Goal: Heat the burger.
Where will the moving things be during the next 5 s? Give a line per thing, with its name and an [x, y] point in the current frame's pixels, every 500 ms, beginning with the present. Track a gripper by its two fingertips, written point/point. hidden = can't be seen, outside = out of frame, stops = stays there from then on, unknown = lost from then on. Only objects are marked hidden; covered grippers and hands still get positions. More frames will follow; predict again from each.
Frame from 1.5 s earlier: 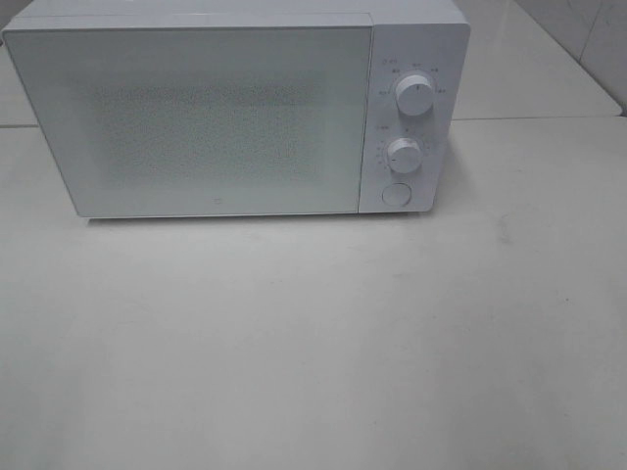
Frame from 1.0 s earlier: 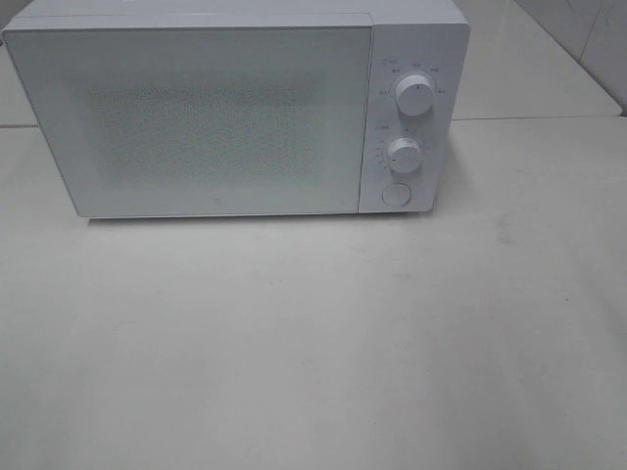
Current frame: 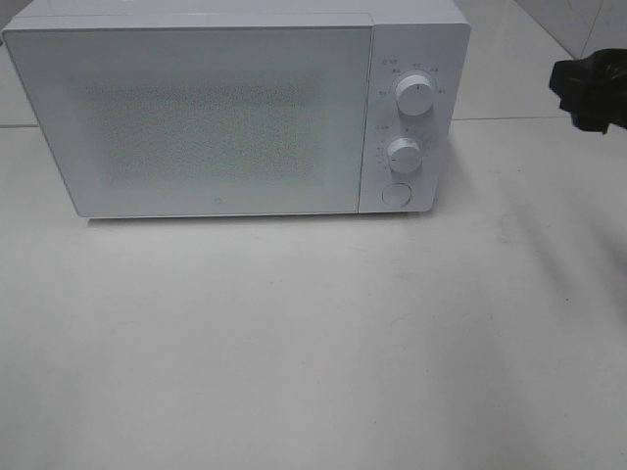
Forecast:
right gripper: [552, 86]/[558, 65] [493, 132]/[500, 113] [435, 178]/[441, 162] [385, 219]/[390, 204] [378, 223]/[387, 207] [393, 212]/[407, 200] [411, 209]/[424, 206] [419, 202]/[427, 203] [418, 198]/[423, 203] [392, 204]/[397, 209] [388, 196]/[392, 201]

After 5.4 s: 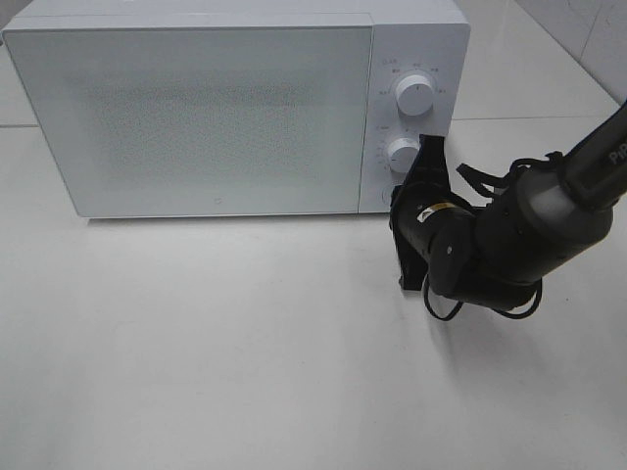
white microwave door: [199, 117] [199, 123] [199, 129] [199, 135] [157, 186] [139, 208] [136, 210] stops
right gripper: [396, 189]/[399, 196] [395, 190]/[398, 196] [394, 190]/[397, 197] [393, 191]/[396, 197] [394, 191]/[396, 197] [392, 194]/[393, 201] [389, 200]/[387, 209] [387, 206]/[381, 216] [381, 254]/[386, 235] [434, 243]/[441, 229] [473, 238]/[483, 228]

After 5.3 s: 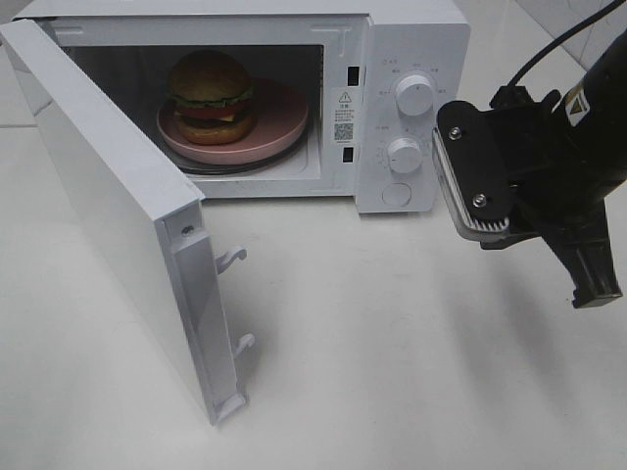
right gripper: [482, 246]/[496, 234] [478, 265]/[507, 245] [405, 237]/[431, 219] [345, 205]/[370, 190] [301, 195]/[324, 179] [272, 189]/[292, 172] [255, 181]/[271, 170] [244, 172]/[256, 173] [232, 163]/[241, 176] [237, 157]/[243, 169] [247, 158]/[251, 167]

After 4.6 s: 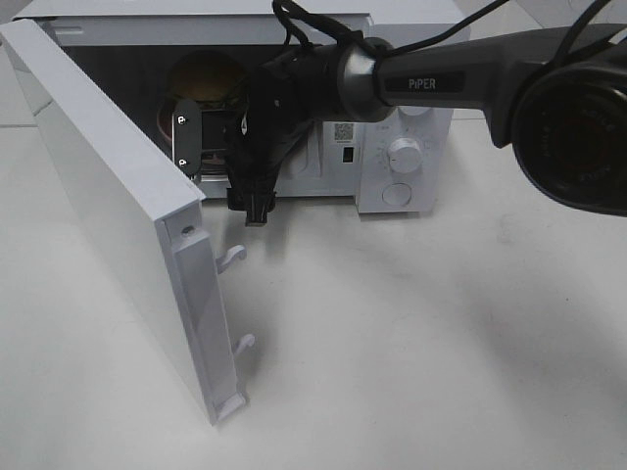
pink plate: [233, 122] [242, 125] [237, 134] [233, 143] [240, 152] [255, 161] [295, 178] [339, 196] [381, 211] [442, 211] [527, 205]
burger: [211, 98] [218, 101] [211, 111] [205, 121] [208, 131] [216, 141] [258, 156] [307, 169] [352, 181] [412, 173] [502, 162]
right gripper: [239, 157]/[244, 167] [249, 159]/[253, 167] [249, 167]/[253, 176] [249, 176]/[253, 185] [262, 186]/[266, 194] [285, 196]/[288, 205] [335, 219]/[339, 230] [382, 247]/[387, 262] [426, 275]/[434, 293] [477, 279]/[486, 300] [546, 267]/[551, 288]

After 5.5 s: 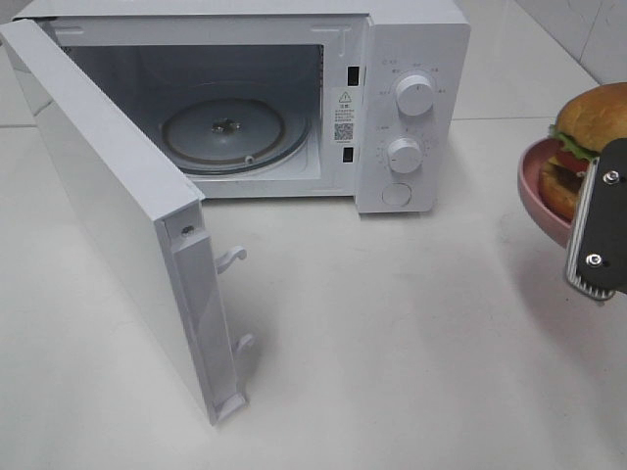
pink plate: [625, 200] [625, 237] hidden [625, 330] [625, 333] stops
burger: [613, 159] hidden hidden hidden hidden hidden hidden hidden [625, 301] stops
right gripper: [625, 253]/[625, 268] [625, 277]/[625, 292] [625, 304]/[625, 317] [603, 317]/[607, 331] [595, 319]/[599, 333] [587, 321]/[591, 336] [576, 316]/[574, 338] [565, 307]/[554, 340] outside outside outside

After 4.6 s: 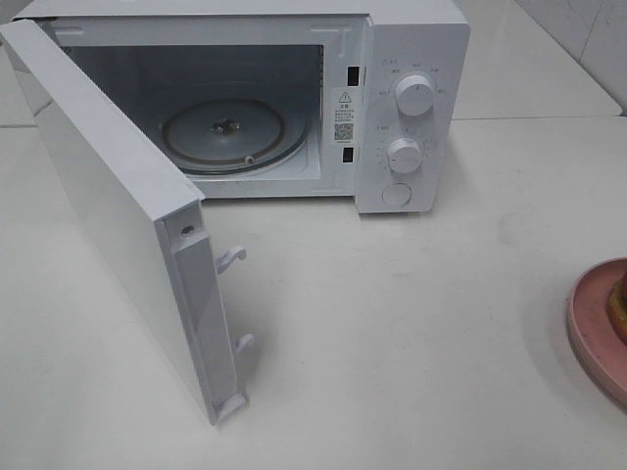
left gripper: outside outside outside outside outside outside outside outside outside [14, 178]/[19, 242] [72, 187]/[78, 252]

